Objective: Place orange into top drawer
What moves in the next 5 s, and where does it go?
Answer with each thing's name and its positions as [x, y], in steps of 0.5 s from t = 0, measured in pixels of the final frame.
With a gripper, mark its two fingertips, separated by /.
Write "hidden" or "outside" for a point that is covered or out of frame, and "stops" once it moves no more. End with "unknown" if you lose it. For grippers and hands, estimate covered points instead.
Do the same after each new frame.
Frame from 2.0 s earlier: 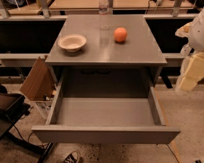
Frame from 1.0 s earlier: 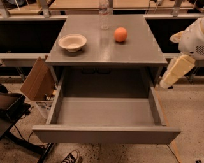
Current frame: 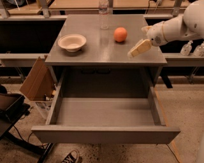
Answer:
orange: [120, 35] [120, 35] [120, 35] [120, 35] [120, 35] [117, 34] [110, 35] [104, 33] [103, 30] [105, 27] [109, 29]
white gripper with yellow fingers: [129, 55]/[142, 29] [126, 52]/[140, 28] [123, 49]/[138, 27] [117, 46]/[132, 25] [110, 44]/[125, 25] [106, 45]/[121, 29] [105, 45]/[116, 32] [108, 41]/[111, 36] [109, 39]/[113, 35] [108, 40]/[116, 32] [103, 44]/[120, 31]

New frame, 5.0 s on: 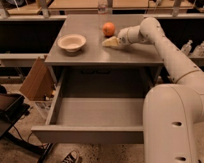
orange: [109, 29] [104, 31] [105, 33] [105, 34] [102, 36] [103, 38] stops
white gripper with yellow fingers: [103, 44]/[120, 31] [103, 44]/[120, 31] [103, 45]/[120, 31] [103, 45]/[119, 31] [102, 45]/[117, 33] [106, 33]/[120, 20] [109, 20]/[124, 6] [108, 19]/[124, 5] [106, 22]/[126, 4] [101, 28]/[120, 9] [97, 33]/[115, 15]

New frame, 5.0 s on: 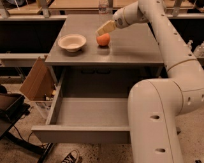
orange: [103, 39] [103, 38] [104, 38] [103, 39] [102, 39] [100, 39] [100, 39] [100, 39] [100, 39] [100, 39] [105, 31]
white gripper with yellow fingers: [97, 33]/[115, 15] [96, 37]/[112, 20] [94, 41]/[110, 24] [93, 43]/[107, 27] [94, 42]/[101, 32] [94, 42]/[100, 33] [93, 42]/[99, 33] [93, 42]/[99, 33] [93, 42]/[99, 33] [93, 42]/[99, 33] [97, 35]/[104, 25]

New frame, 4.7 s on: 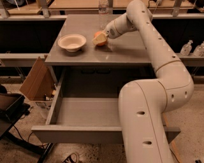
orange: [100, 39] [107, 27] [114, 23] [116, 28] [113, 41] [109, 55] [106, 78] [104, 101] [104, 104] [104, 106] [103, 109]
white gripper with yellow fingers: [93, 42]/[99, 33] [99, 32]/[106, 22] [104, 29]/[112, 17] [106, 34]/[114, 21] [103, 48]/[111, 35] [100, 62]/[108, 49] [97, 86]/[104, 72] [97, 107]/[103, 95] [97, 110]/[103, 99] [97, 112]/[104, 97] [96, 117]/[108, 92]

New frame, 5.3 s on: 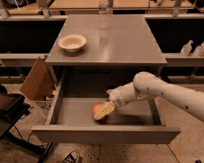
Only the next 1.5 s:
white gripper with yellow fingers: [96, 117]/[107, 92] [104, 117]/[113, 90] [129, 118]/[131, 84] [149, 119]/[146, 80]

